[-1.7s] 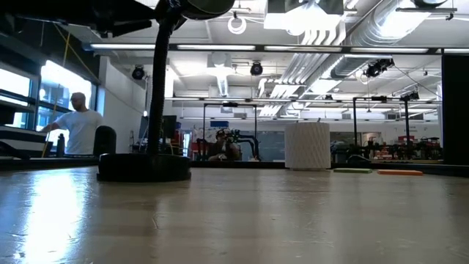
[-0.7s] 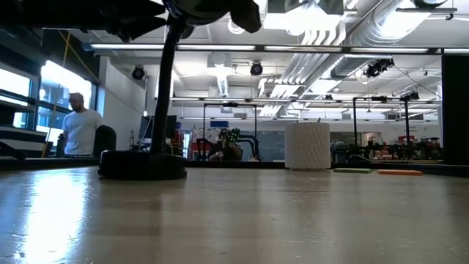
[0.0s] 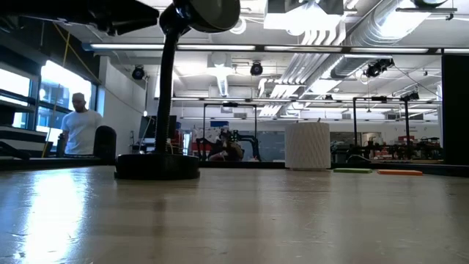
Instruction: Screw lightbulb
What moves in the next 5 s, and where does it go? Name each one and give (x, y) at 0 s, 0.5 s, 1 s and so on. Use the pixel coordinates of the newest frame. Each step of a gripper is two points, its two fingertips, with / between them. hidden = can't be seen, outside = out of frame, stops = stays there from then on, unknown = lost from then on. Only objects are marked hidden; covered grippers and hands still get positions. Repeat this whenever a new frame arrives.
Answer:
white lightbulb: (208, 4) (210, 6) (211, 7) (210, 8) (207, 9) (203, 9) (199, 10) (202, 10) stops
robot's left gripper: (158, 20)/(160, 13) (159, 33)/(160, 28) (170, 35)/(168, 29) (179, 33)/(179, 26) (177, 44)/(179, 40) (142, 52)/(144, 53) (156, 31)/(158, 27) (172, 29)/(172, 25) (175, 24)/(175, 18) (170, 17)/(171, 15) (169, 46)/(168, 44)
robot's right gripper: outside (198, 9)/(215, 12) (206, 11)/(226, 16) (200, 16)/(217, 15) (202, 20)/(211, 7) (203, 22)/(211, 5) (209, 26)/outside (205, 33)/(198, 4) (200, 25)/(206, 7) outside/(213, 0) (217, 34)/(210, 6)

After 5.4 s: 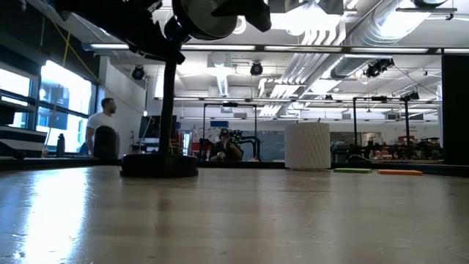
white lightbulb: (204, 12) (205, 9) hidden hidden hidden hidden hidden (215, 3) stops
robot's left gripper: (183, 61)/(185, 60) (188, 65)/(189, 64) (187, 57)/(188, 57) (188, 60)/(189, 60) (190, 59)/(191, 58) (191, 58)/(192, 57) (189, 57)/(190, 57) (190, 64)/(191, 63) (160, 73)/(163, 72) (147, 80)/(149, 71) (144, 79)/(146, 70)
robot's right gripper: (213, 24)/outside (212, 28)/(209, 1) (202, 16)/(209, 0) outside outside (212, 7)/outside outside outside outside outside (252, 39)/(262, 43)

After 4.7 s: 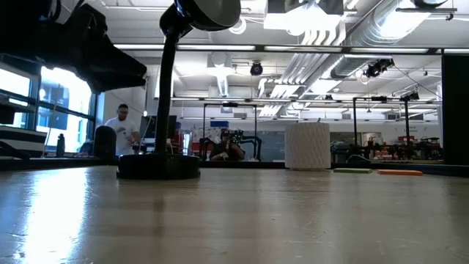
black gooseneck desk lamp: (175, 84) (175, 84) (175, 84) (176, 84) (179, 85) (182, 85) (185, 86) (187, 87) stops
robot's left gripper: (146, 81)/(146, 70) (144, 78)/(146, 67) (147, 63)/(154, 48) (150, 50)/(155, 40) (173, 36)/(171, 22) (178, 41)/(177, 29) (178, 41)/(176, 30) (179, 35)/(178, 25) (167, 33)/(167, 25) (174, 63)/(174, 57) (184, 53)/(183, 47)
robot's right gripper: outside (252, 60)/(264, 64) (244, 24)/(252, 19) (241, 14)/outside (223, 9)/outside (215, 15)/outside (211, 21)/outside (203, 11)/(219, 8) outside (229, 26)/outside (225, 34)/(218, 8)

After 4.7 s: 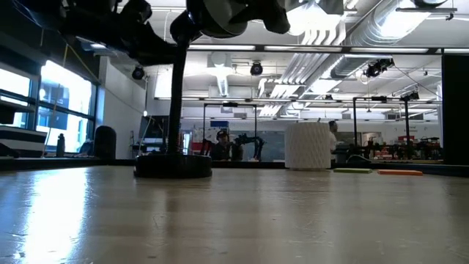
robot's left gripper: (181, 61)/(181, 56) (185, 52)/(183, 46) (185, 53)/(183, 45) (183, 53)/(182, 48) (181, 60)/(180, 55) (173, 72)/(174, 70) (174, 61)/(174, 52) (189, 54)/(191, 42) (194, 46)/(195, 40) (194, 46)/(195, 44) (195, 38)/(195, 37)
robot's right gripper: (230, 32)/(222, 5) (218, 29)/(217, 6) (207, 9)/(220, 3) (210, 12)/outside (210, 10)/outside outside (280, 35)/(283, 33) (256, 81)/(260, 91) stops

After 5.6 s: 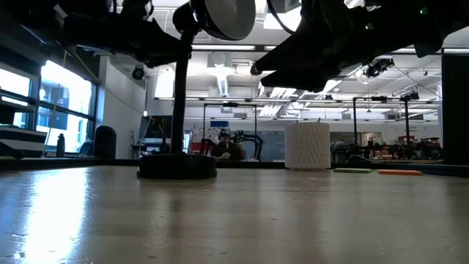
black gooseneck desk lamp: (192, 87) (192, 87) (194, 87) (202, 85) (198, 82) (197, 84) (197, 84) (194, 84) (185, 84) (178, 85) (174, 85)
white lightbulb: (223, 10) (223, 10) (225, 10) (229, 6) (214, 3) (213, 8) (213, 8) (212, 11) (209, 20) (196, 31) (190, 32)
robot's left gripper: (192, 55)/(192, 50) (190, 70)/(195, 66) (184, 60)/(191, 59) (207, 59)/(208, 59) (207, 63)/(206, 61) (200, 79)/(198, 75) (196, 94)/(198, 90) (202, 102)/(208, 100) (187, 98)/(189, 98) (184, 105)/(188, 105) (162, 118)/(170, 119)
robot's right gripper: (255, 83)/(260, 95) (255, 85)/(261, 96) (255, 86)/(261, 96) (255, 86)/(261, 97) (256, 86)/(261, 97) (257, 89)/(263, 101) (257, 92)/(264, 102) (258, 94)/(265, 104) (259, 98)/(266, 107) stops

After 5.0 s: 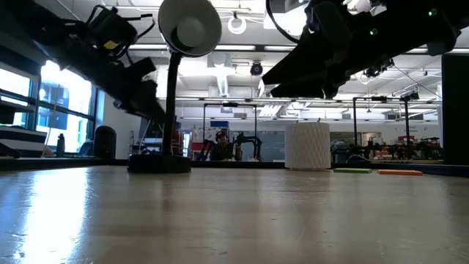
white lightbulb: (190, 32) (190, 32) (190, 32) (190, 32) (190, 32) (190, 32) (190, 32) (190, 32) (191, 31) (195, 26) (197, 20)
robot's left gripper: (162, 118)/(170, 119) (155, 118)/(159, 111) (160, 87)/(160, 75) (166, 90)/(169, 79) (170, 89)/(173, 80) (169, 89)/(173, 80) (166, 104)/(173, 95) (151, 119)/(163, 117) (167, 99)/(176, 99) (174, 96)/(178, 94) (177, 90)/(179, 89)
robot's right gripper: (262, 97)/(270, 106) (257, 77)/(266, 92) (254, 78)/(261, 91) (224, 35)/(234, 39) outside outside (195, 14)/(211, 17) (203, 16)/(222, 19) (205, 23)/(224, 24) (201, 23)/(219, 25) (203, 13)/(221, 16)

